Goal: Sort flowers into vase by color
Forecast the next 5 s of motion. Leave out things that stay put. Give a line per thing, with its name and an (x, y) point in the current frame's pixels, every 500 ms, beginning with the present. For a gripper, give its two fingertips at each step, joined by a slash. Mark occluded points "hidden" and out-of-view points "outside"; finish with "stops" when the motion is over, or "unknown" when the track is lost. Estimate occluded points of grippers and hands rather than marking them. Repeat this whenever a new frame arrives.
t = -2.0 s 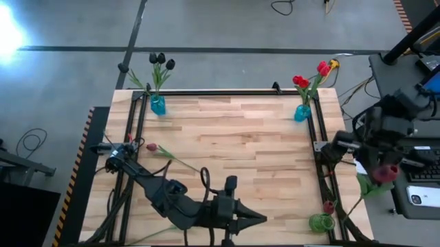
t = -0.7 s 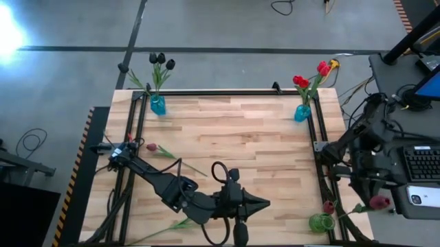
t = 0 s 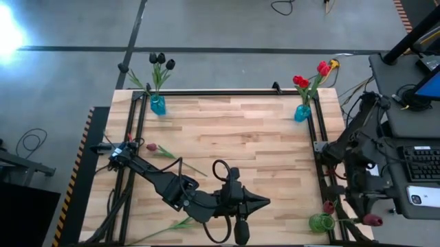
dark red tulip: (355, 220) (345, 224) (343, 223) (337, 217) (334, 215) stops
dark red tulip: (173, 228) (173, 228) (173, 228) (173, 228) (173, 228) (173, 228) (173, 228) (173, 228) (173, 228) (189, 214) (229, 180)
robot's left gripper: (270, 200)/(270, 200) (268, 200)/(268, 200) (266, 199)/(266, 199) (264, 201)/(264, 201) (261, 197)/(261, 197) (256, 194)/(256, 194) (203, 211)/(207, 217) (178, 223)/(181, 232) (188, 218)/(191, 225) (204, 212)/(204, 212) (243, 164)/(243, 164)
robot's right gripper: (367, 226)/(366, 226) (355, 229)/(350, 228) (354, 227)/(344, 226) (345, 217)/(336, 214) (349, 211)/(340, 208) (350, 194)/(341, 190) (350, 181)/(341, 174) (340, 171)/(332, 164) (336, 171)/(328, 163) (332, 176)/(324, 168) (323, 169)/(317, 160)

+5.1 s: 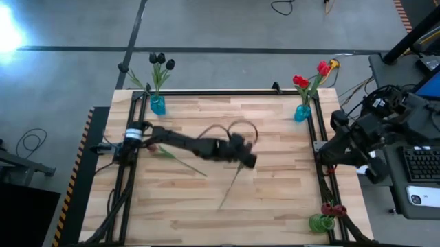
dark red tulip: (237, 173) (258, 166) (256, 172) (256, 172) (256, 172) (256, 172) (255, 169) (252, 172) (278, 191) (327, 223) (348, 223)
robot's left gripper: (248, 152)/(248, 152) (255, 143)/(255, 142) (237, 151)/(244, 153) (209, 156)/(216, 161) (187, 177)/(194, 180) (186, 178)/(193, 180) (194, 175)/(200, 178) (201, 183)/(207, 189) (212, 188)/(218, 195) (216, 189)/(221, 195) (217, 189)/(223, 196)
robot's right gripper: (319, 167)/(314, 158) (295, 165)/(295, 154) (274, 163)/(281, 154) (259, 162)/(267, 155) (247, 155)/(253, 151) (248, 155)/(251, 153) (245, 151)/(245, 151) (239, 155)/(239, 155) (271, 178)/(271, 178) (329, 225)/(328, 225) (359, 223)/(359, 223)

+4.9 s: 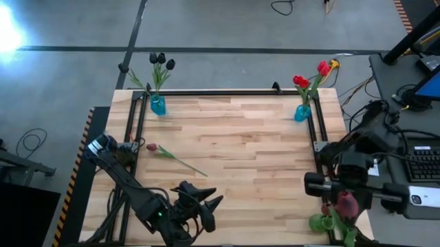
dark red tulip: (346, 222) (355, 226) (364, 230) (370, 232) (365, 232) (360, 234) (355, 222) (352, 224) (346, 224) (342, 225) (348, 222)
robot's left gripper: (217, 189)/(223, 195) (217, 188)/(223, 194) (217, 188)/(223, 194) (217, 187)/(223, 194) (218, 190)/(224, 196) (220, 195)/(226, 200) (223, 196)/(227, 200) (223, 195)/(227, 199) (225, 191)/(229, 194) stops
robot's right gripper: (350, 223)/(350, 223) (371, 228)/(371, 227) (377, 233)/(377, 233) outside (377, 230)/(377, 230) (372, 233)/(372, 233) (369, 226)/(369, 226) (365, 228)/(365, 228) (359, 232)/(358, 232) (360, 230)/(352, 228) (368, 226)/(358, 223)

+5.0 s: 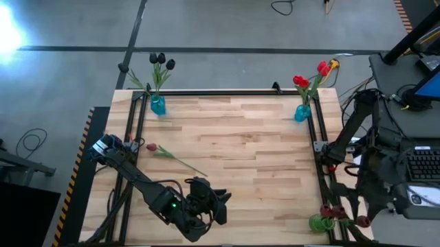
dark red tulip: (348, 222) (343, 228) (347, 231) stops
dark red tulip: (172, 157) (172, 157) (172, 157) (172, 157) (172, 157) (172, 157) (172, 157) (173, 157) (183, 158) (203, 164) (222, 171)
robot's left gripper: (227, 190)/(231, 193) (227, 190)/(231, 193) (227, 188)/(231, 191) (214, 164)/(219, 164) (174, 157)/(179, 153) (163, 149)/(167, 145) (161, 151)/(164, 146) (158, 150)/(162, 146) (165, 145)/(165, 144) (212, 130)/(212, 130) (238, 147)/(238, 147)
robot's right gripper: (368, 226)/(358, 223) (359, 228)/(346, 223) (361, 218)/(349, 212) (356, 196)/(345, 189) (353, 192)/(342, 183) (345, 210)/(335, 199) (330, 214)/(323, 202) (325, 210)/(318, 198) (328, 222)/(321, 210) (328, 215)/(321, 203) (321, 212)/(315, 200)

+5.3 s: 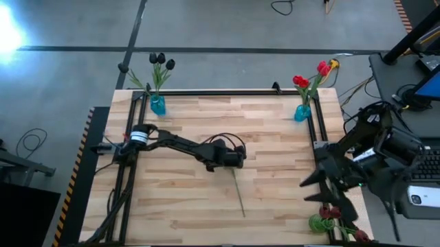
dark red tulip: (234, 174) (234, 174) (234, 174) (234, 174) (233, 172) (227, 168) (253, 165) (295, 171) (338, 182) (357, 194) (357, 219)
robot's left gripper: (231, 156)/(232, 156) (216, 157)/(224, 159) (179, 172)/(188, 174) (174, 185)/(181, 190) (171, 187)/(176, 192) (183, 196)/(184, 201) (192, 188)/(193, 191) (193, 175)/(195, 177) stops
robot's right gripper: (305, 199)/(301, 187) (264, 169)/(268, 157) (239, 164)/(247, 157) (228, 157)/(236, 153) (227, 157)/(230, 155) (216, 153)/(217, 153) (234, 140)/(234, 140) (280, 171)/(280, 171) (329, 180)/(328, 180) (362, 190)/(361, 190) (365, 226)/(365, 226)

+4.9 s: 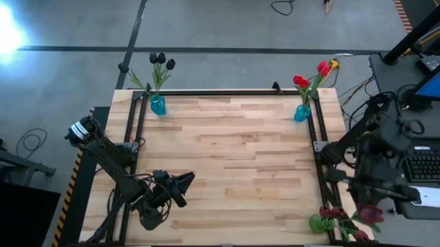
dark red tulip: (331, 218) (331, 218) (331, 218) (329, 220) (329, 220) (329, 218) (332, 210) (332, 204) (333, 206) stops
dark red tulip: (347, 231) (347, 231) (347, 231) (347, 234) (347, 234) (347, 234) (344, 231) (338, 231) stops
dark red tulip: (358, 217) (353, 229) (348, 233) (338, 233) (338, 233) (337, 232) (335, 228) (331, 224) (331, 225) stops
robot's right gripper: (365, 221)/(365, 221) (359, 235)/(358, 235) (353, 242)/(353, 242) (342, 243)/(342, 243) (346, 244)/(344, 243) (351, 244)/(340, 241) (349, 238)/(340, 235) (342, 233)/(334, 229) (343, 231)/(335, 225) (344, 231)/(337, 225) (351, 233)/(342, 224)

